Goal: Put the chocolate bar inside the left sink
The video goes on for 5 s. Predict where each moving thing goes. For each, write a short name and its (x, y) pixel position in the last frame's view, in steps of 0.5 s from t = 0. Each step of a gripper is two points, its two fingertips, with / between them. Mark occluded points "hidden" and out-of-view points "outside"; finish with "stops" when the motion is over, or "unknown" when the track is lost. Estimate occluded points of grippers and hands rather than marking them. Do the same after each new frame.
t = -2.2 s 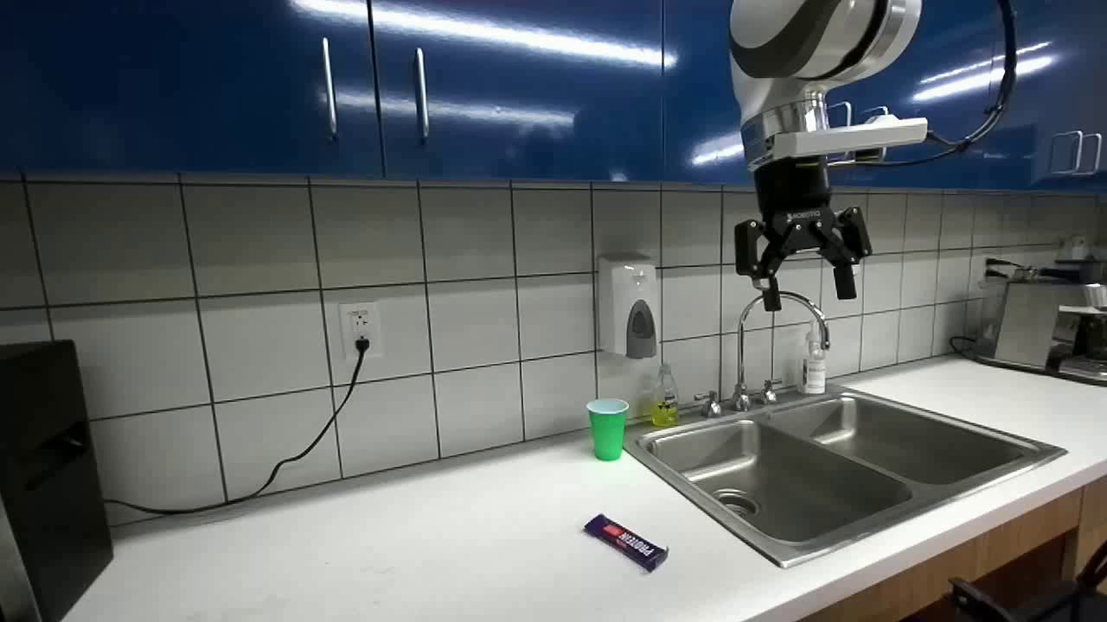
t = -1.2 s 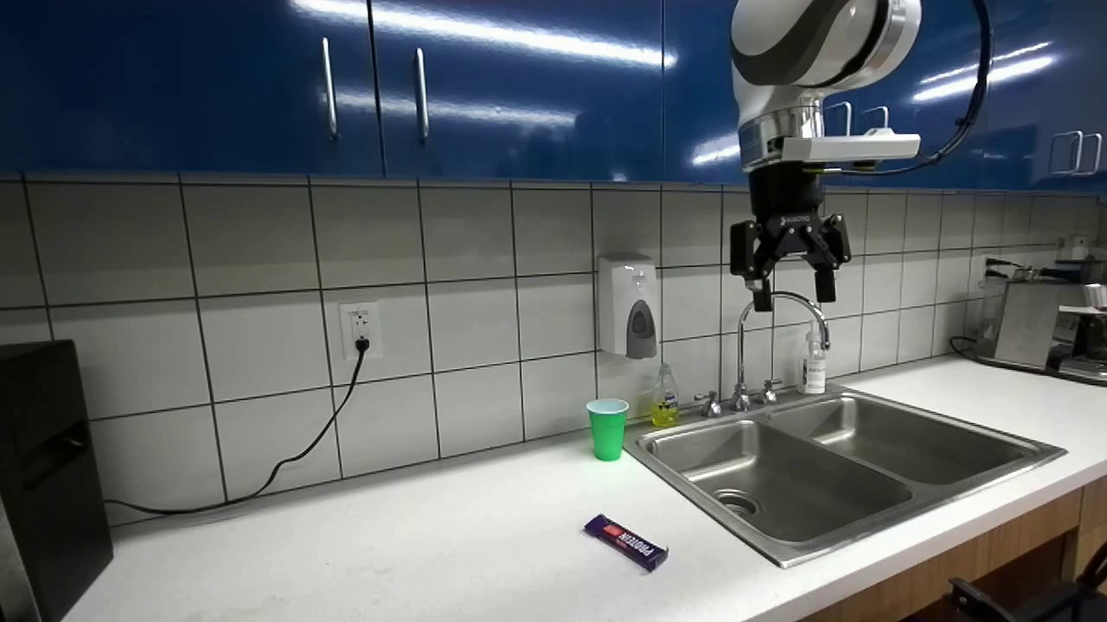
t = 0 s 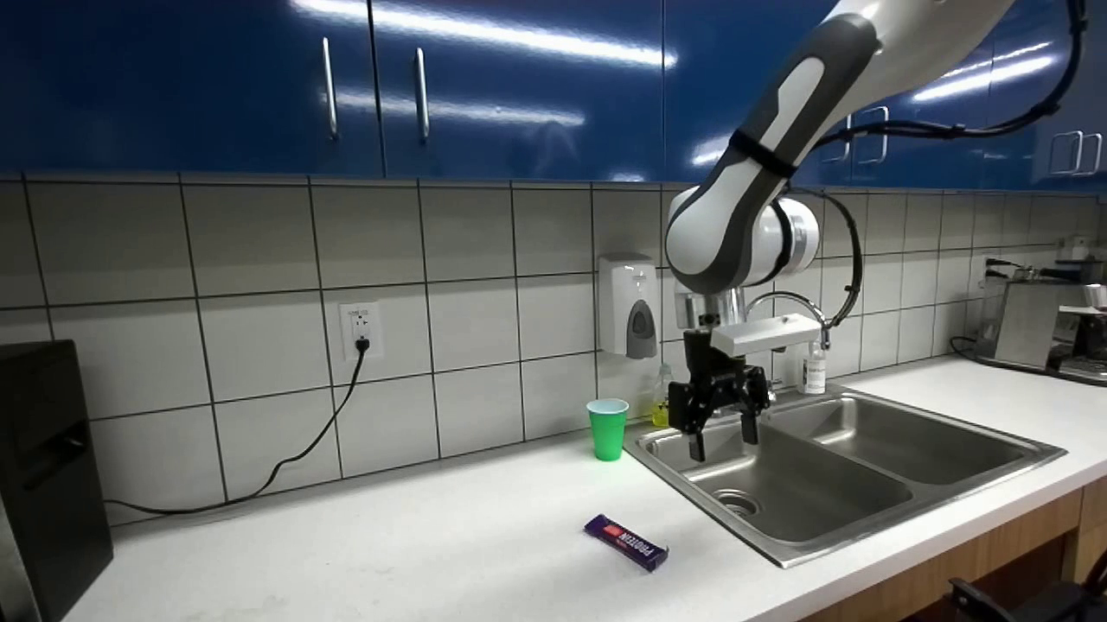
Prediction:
purple chocolate bar: (624, 543) (624, 543) (624, 543) (624, 543) (624, 543) (624, 543) (624, 543) (624, 543) (624, 543) (626, 539) (632, 514)
gripper: (747, 442)/(701, 459) (728, 485)/(687, 508) (700, 510)/(660, 536) (669, 521)/(630, 548) (648, 524)/(609, 550) (640, 523)/(603, 549) (639, 522)/(601, 548) (639, 523)/(602, 549) (627, 535)/(605, 550) (628, 538)/(611, 550) (634, 511)/(617, 522)

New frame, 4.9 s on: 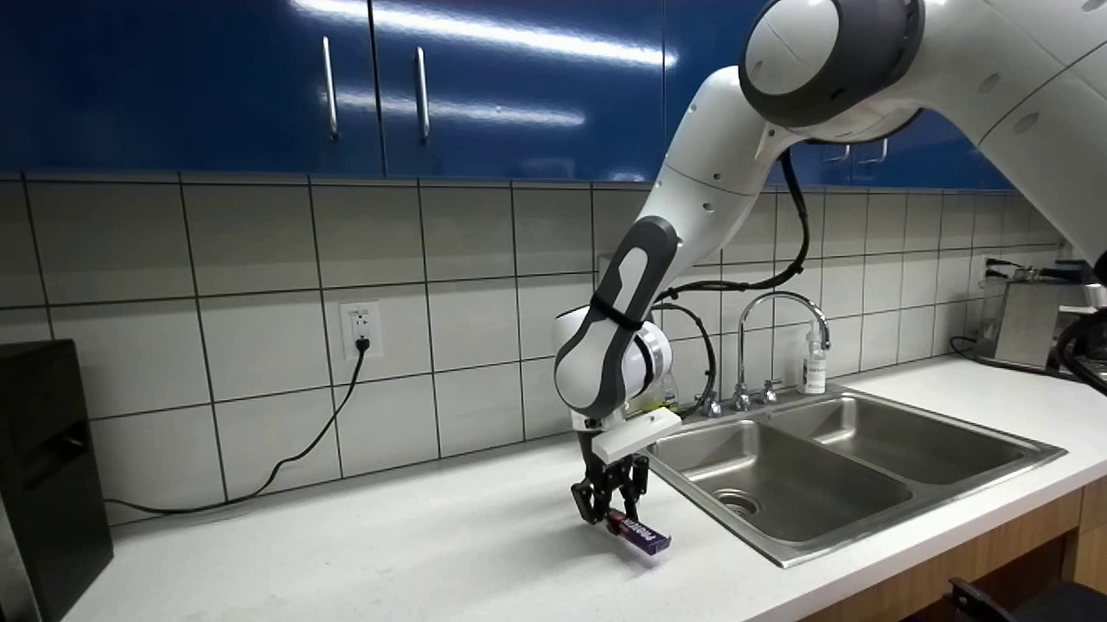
purple chocolate bar: (630, 527) (645, 484) (679, 456) (727, 441) (780, 429) (810, 426) (814, 431) (800, 451) (792, 480) (787, 497) (782, 512)
gripper: (633, 524)/(616, 535) (645, 477)/(627, 488) (675, 453)/(656, 462) (729, 438)/(710, 445) (785, 429)/(764, 434) (826, 424)/(803, 429) (824, 431)/(803, 436) (810, 452)/(790, 456) (802, 480)/(782, 484) (795, 504)/(776, 509) (793, 518)/(775, 523)

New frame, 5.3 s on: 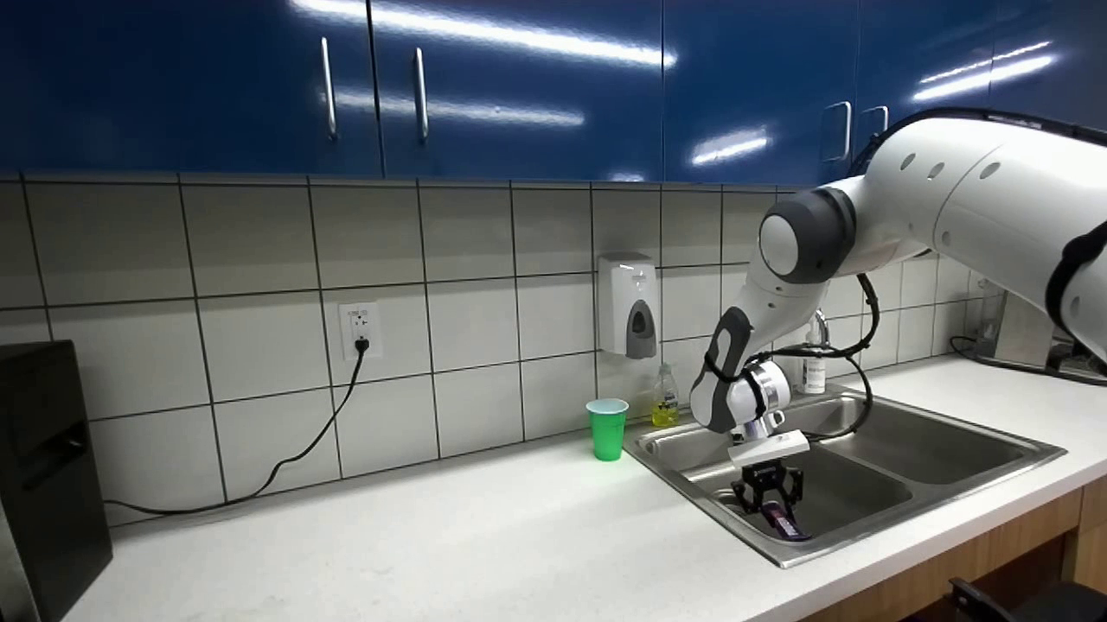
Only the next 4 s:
gripper: (793, 522)/(775, 528) (795, 526)/(775, 532) (798, 505)/(756, 516) (790, 475)/(748, 484) (792, 449)/(747, 457) (792, 435)/(744, 445) (796, 440)/(745, 454) (821, 446)/(767, 464) (841, 442)/(785, 464)

